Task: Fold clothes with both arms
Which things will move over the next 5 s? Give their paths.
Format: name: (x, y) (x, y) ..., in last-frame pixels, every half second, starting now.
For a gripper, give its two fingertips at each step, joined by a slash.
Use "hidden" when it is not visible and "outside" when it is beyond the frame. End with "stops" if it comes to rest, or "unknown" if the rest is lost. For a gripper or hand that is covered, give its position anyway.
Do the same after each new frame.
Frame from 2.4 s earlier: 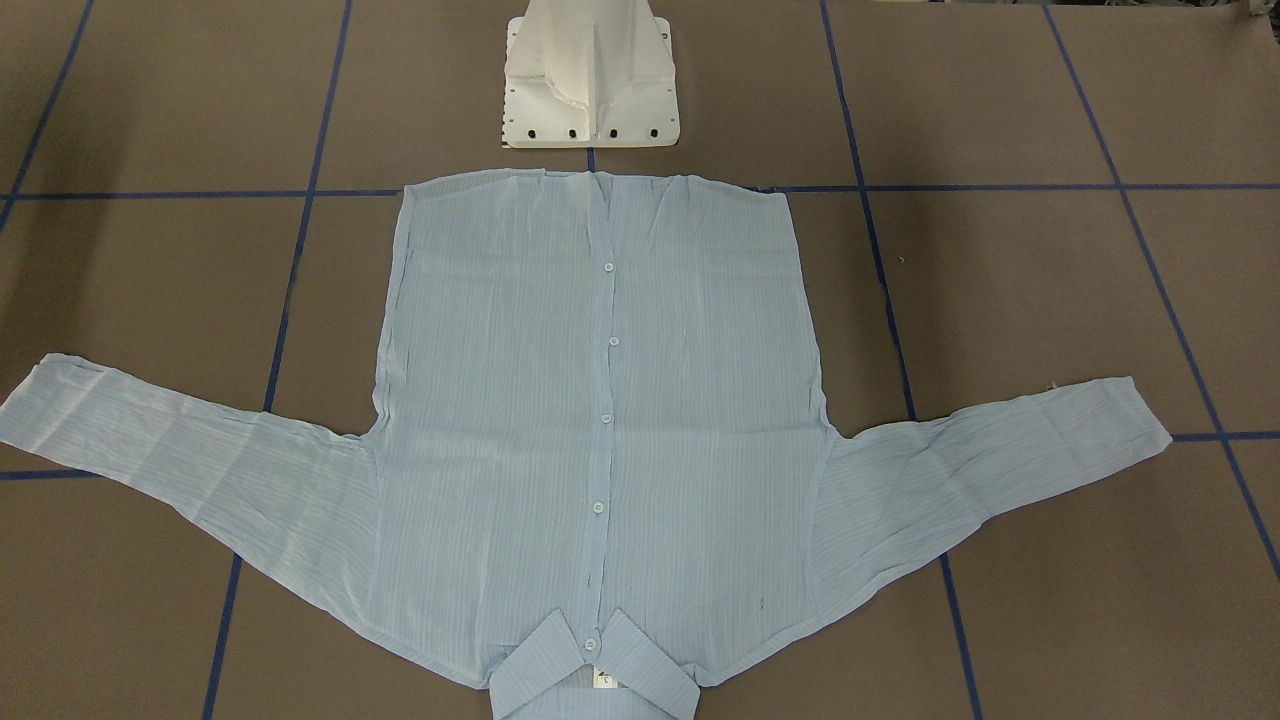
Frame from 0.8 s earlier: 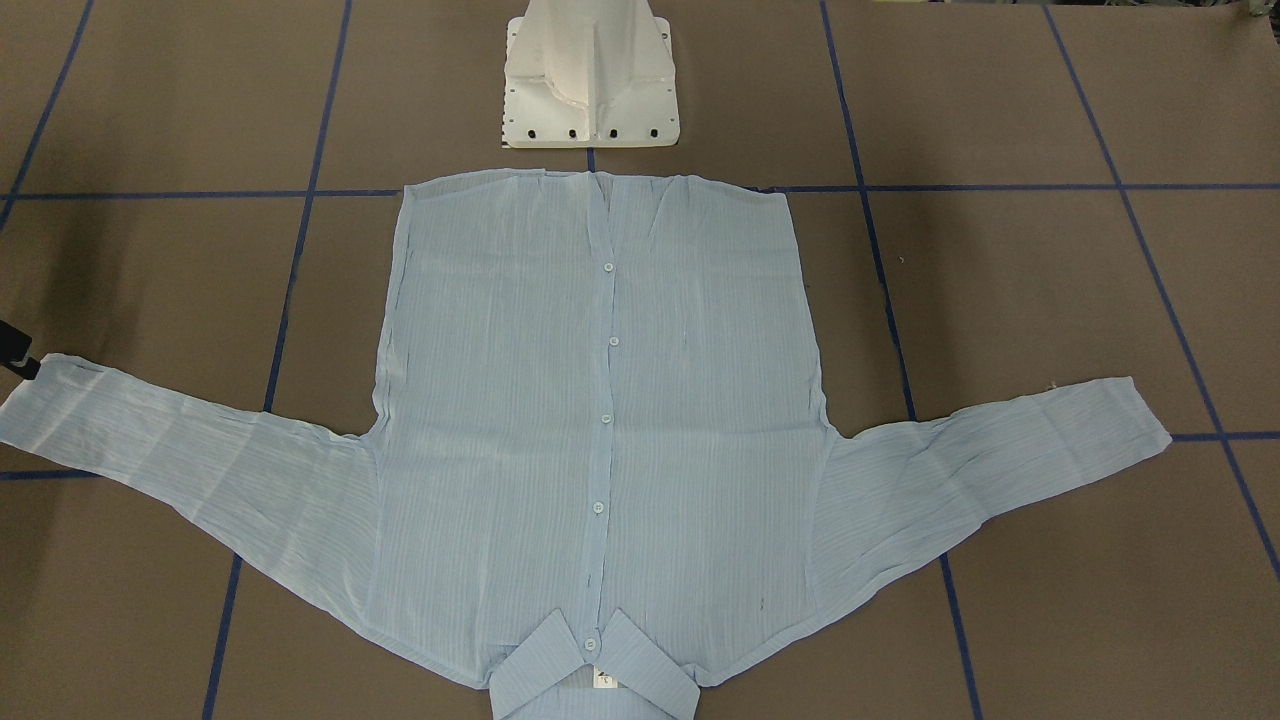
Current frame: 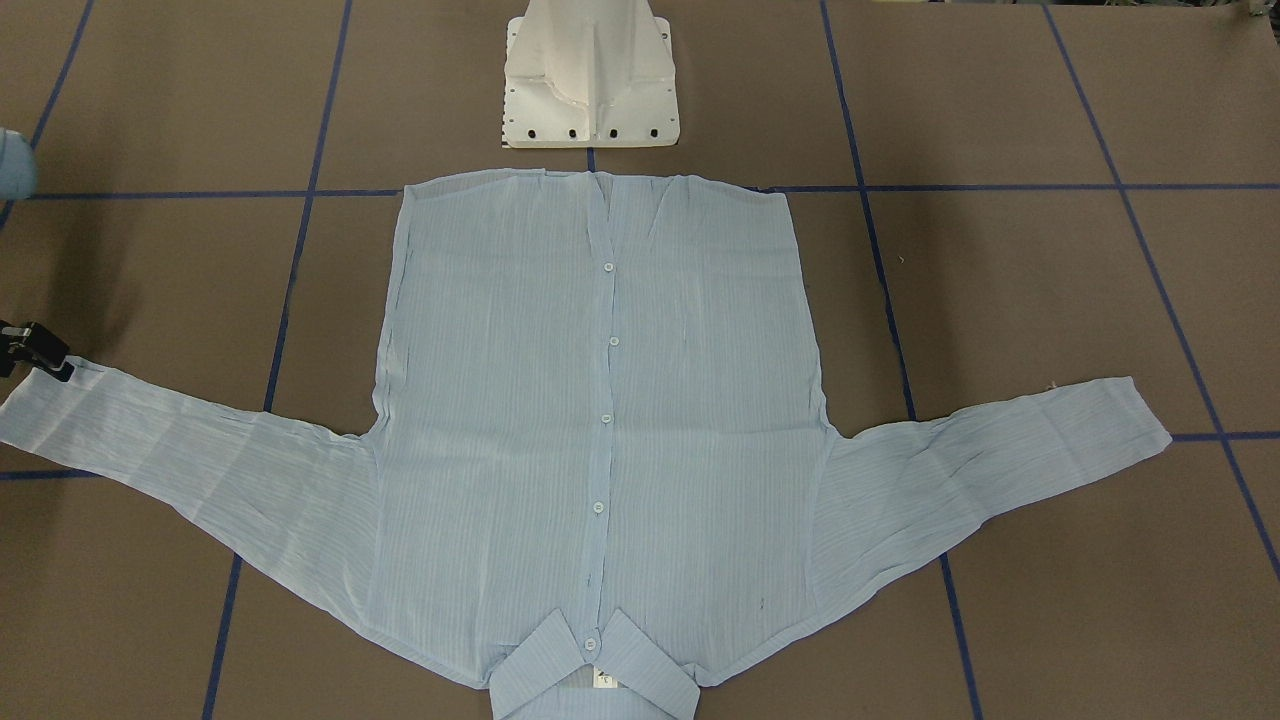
light blue shirt: (592, 440) (592, 440) (592, 440) (601, 440) (612, 441) (624, 442) (633, 442) (640, 442) stops
robot's right gripper: (67, 377)/(11, 373) (68, 375)/(20, 372) (53, 375)/(44, 374) (65, 376)/(64, 376) (118, 416)/(116, 416) (264, 448)/(262, 448) (453, 430)/(451, 431) (635, 409)/(633, 410) (703, 383)/(701, 384) (744, 365)/(699, 381) (740, 370)/(668, 391)

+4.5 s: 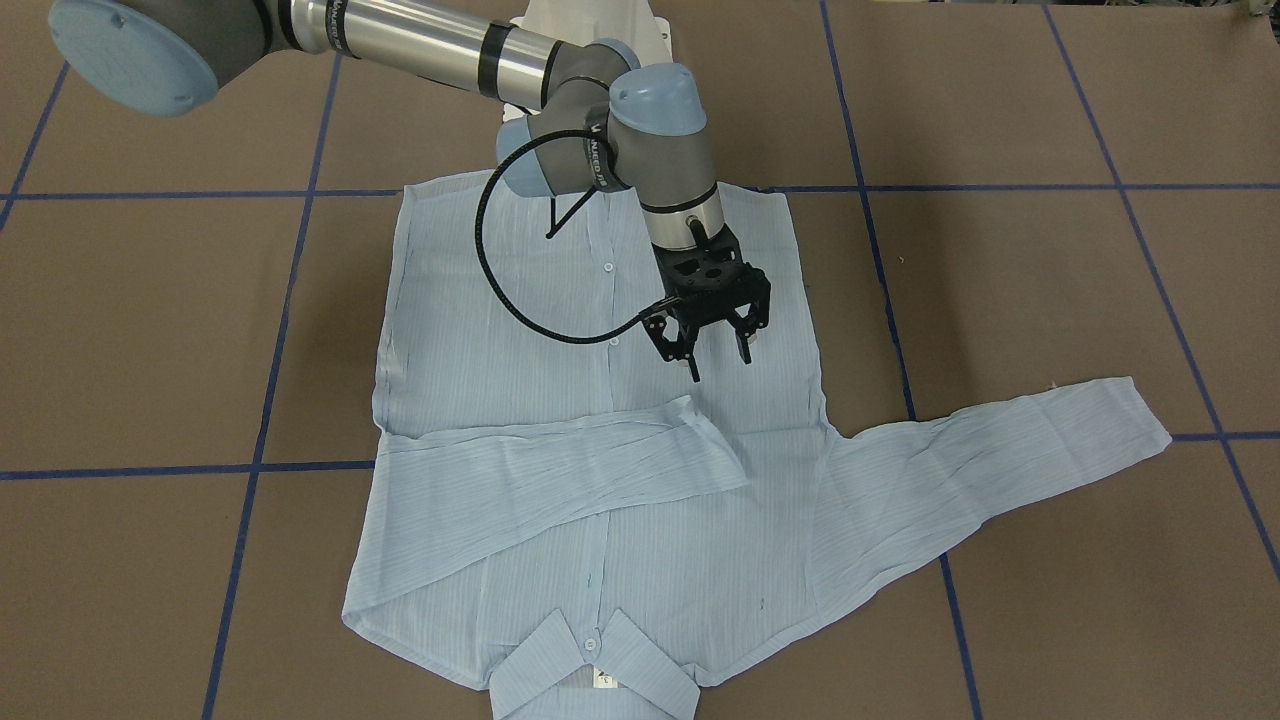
robot's left gripper: outside outside outside outside/(1254, 312) (1240, 356)/(1173, 341) (1185, 362)/(1123, 351) (1178, 364)/(1117, 354) (1178, 364)/(1116, 355) (1177, 374)/(1115, 367) (1154, 392)/(1095, 386) (1138, 391)/(1084, 386)
robot's right gripper: (743, 366)/(699, 381) (741, 369)/(669, 390) (585, 433)/(505, 445) (307, 462)/(214, 484) (38, 439)/outside outside outside stops

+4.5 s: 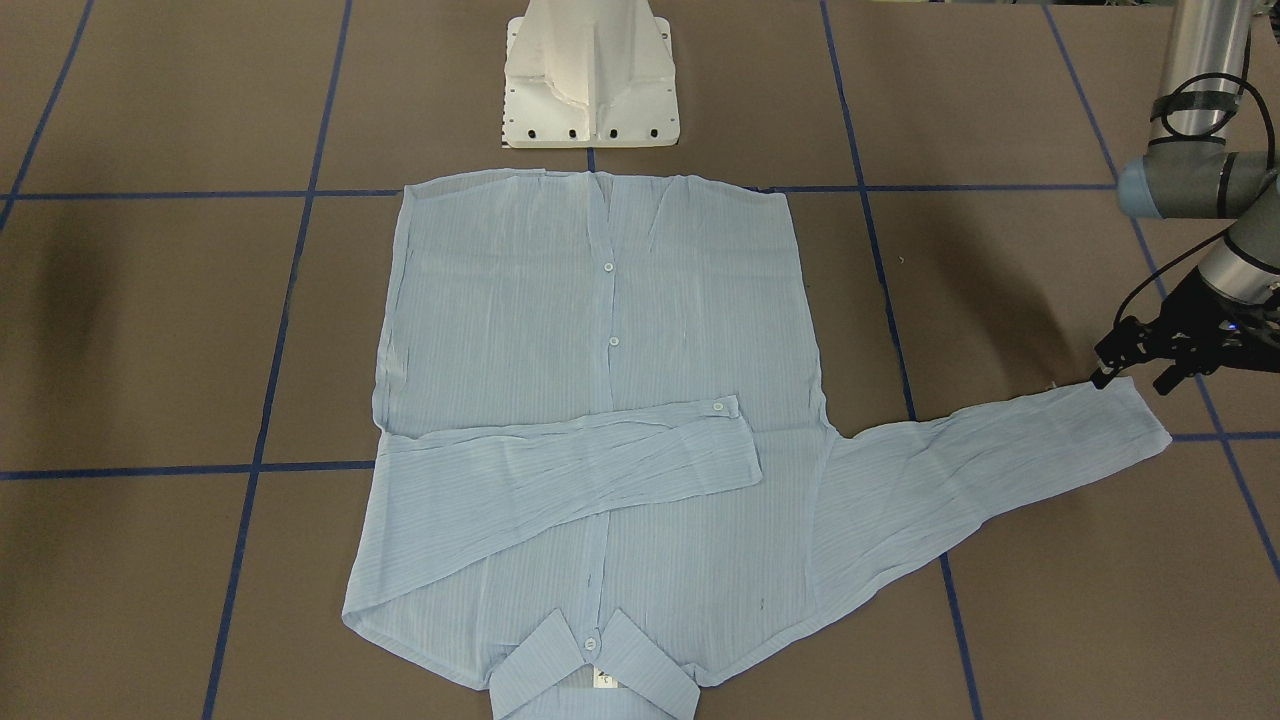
light blue shirt: (644, 442) (644, 442) (644, 442) (644, 442) (640, 442) (630, 442) (613, 442) (604, 442) stops
robot's left gripper: (1154, 392)/(1095, 386) (1139, 391)/(1084, 385) (1129, 393)/(1088, 388) (1105, 390)/(1101, 390) (1063, 384)/(1059, 382) (937, 395)/(933, 395) (776, 376)/(773, 375) (655, 348)/(651, 348) (584, 366)/(580, 367) (550, 371)/(540, 372) (545, 331)/(484, 328)

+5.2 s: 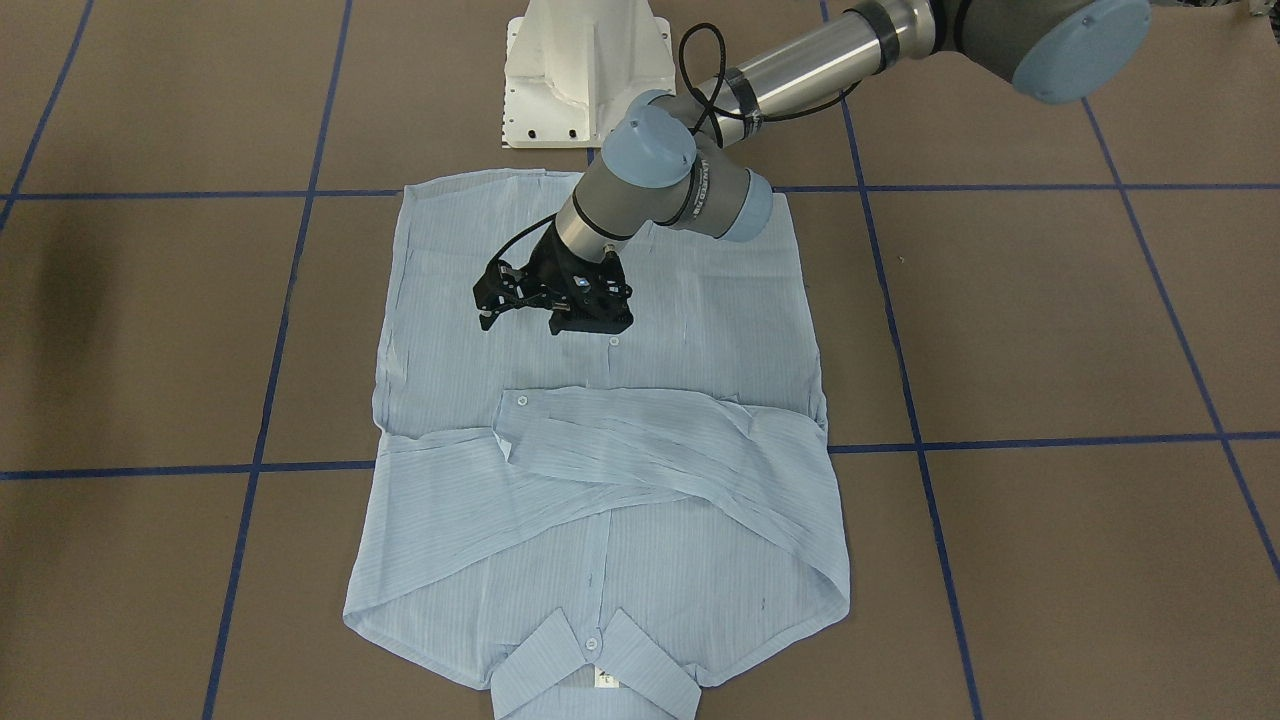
robot's left gripper: (550, 331)/(487, 326) (622, 329)/(559, 318) (720, 272)/(656, 258) (788, 236)/(725, 227) (786, 213)/(728, 211) (792, 207)/(739, 208) (792, 211)/(749, 213) (772, 212)/(766, 212) (771, 209)/(770, 209) (761, 199)/(760, 199) (754, 190)/(753, 190)
robot's right gripper: outside (25, 353)/outside (223, 270)/(144, 274) (358, 206)/(289, 203) (390, 187)/(324, 183) (392, 185)/(327, 182) (393, 185)/(327, 182) (393, 184)/(328, 181) (401, 180)/(337, 176) (408, 181)/(349, 179) (413, 186)/(372, 184)

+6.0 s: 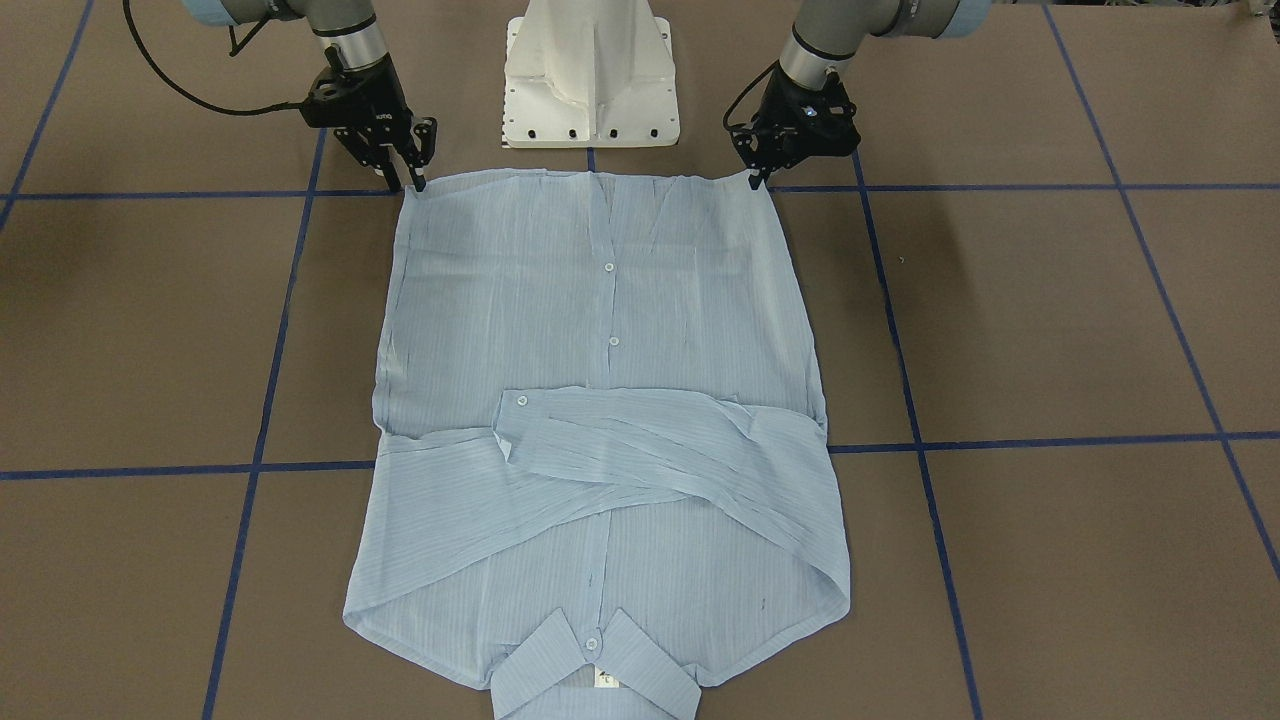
light blue shirt: (598, 442) (598, 442) (597, 423) (595, 363) (592, 303) (594, 324) (597, 366) (598, 381) (598, 389) stops
robot's left gripper: (755, 189)/(754, 189) (755, 188)/(754, 188) (747, 170)/(746, 170) (722, 80)/(722, 80) (729, 40)/(729, 40) (760, 134)/(759, 134) (802, 224)/(801, 224) (805, 340)/(804, 340) (799, 407)/(798, 407) (812, 421)/(811, 421) (822, 432)/(820, 432)
robot's right gripper: (422, 194)/(399, 194) (422, 197)/(408, 198) (415, 177)/(415, 177) (408, 80)/(408, 80) (386, 23)/(386, 23) (390, 102)/(390, 102) (378, 196)/(378, 196) (404, 334)/(404, 334) (379, 391)/(379, 391) (361, 404)/(361, 404) (372, 406)/(372, 406)

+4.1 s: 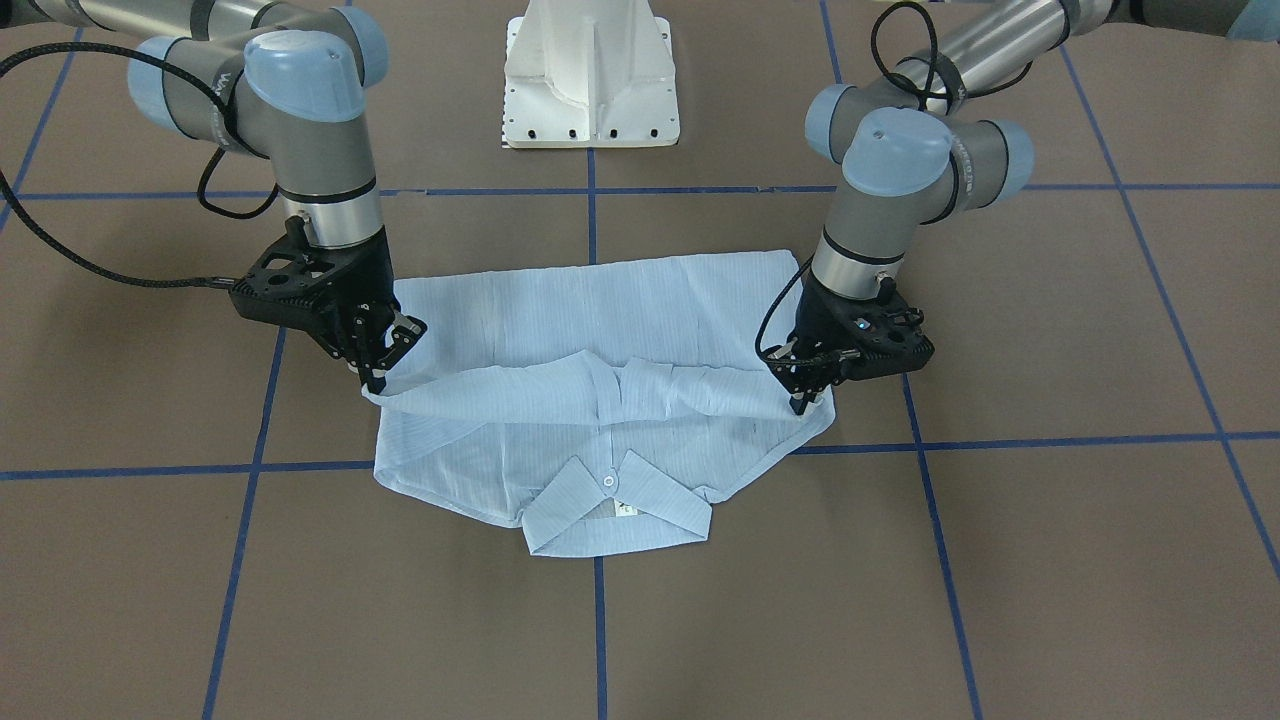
light blue shirt: (598, 390) (598, 391) (598, 392) (598, 392) (598, 392) (598, 392) (598, 392) (607, 391) (639, 389) (678, 394) (731, 416)
robot's left gripper: (799, 410)/(798, 410) (815, 423)/(814, 423) (825, 430)/(816, 431) (853, 358)/(787, 350) (842, 295)/(778, 286) (807, 270)/(747, 265) (797, 268)/(746, 267) (774, 271)/(766, 271) (808, 272)/(807, 272) (893, 328)/(892, 328) (944, 446)/(943, 446)
robot's right gripper: (374, 393)/(374, 393) (362, 405)/(362, 405) (373, 406)/(373, 406) (380, 403)/(345, 397) (385, 399)/(305, 391) (385, 399)/(305, 391) (386, 400)/(305, 391) (387, 399)/(306, 390) (388, 398)/(308, 389) (395, 396)/(316, 388) (405, 393)/(325, 386)

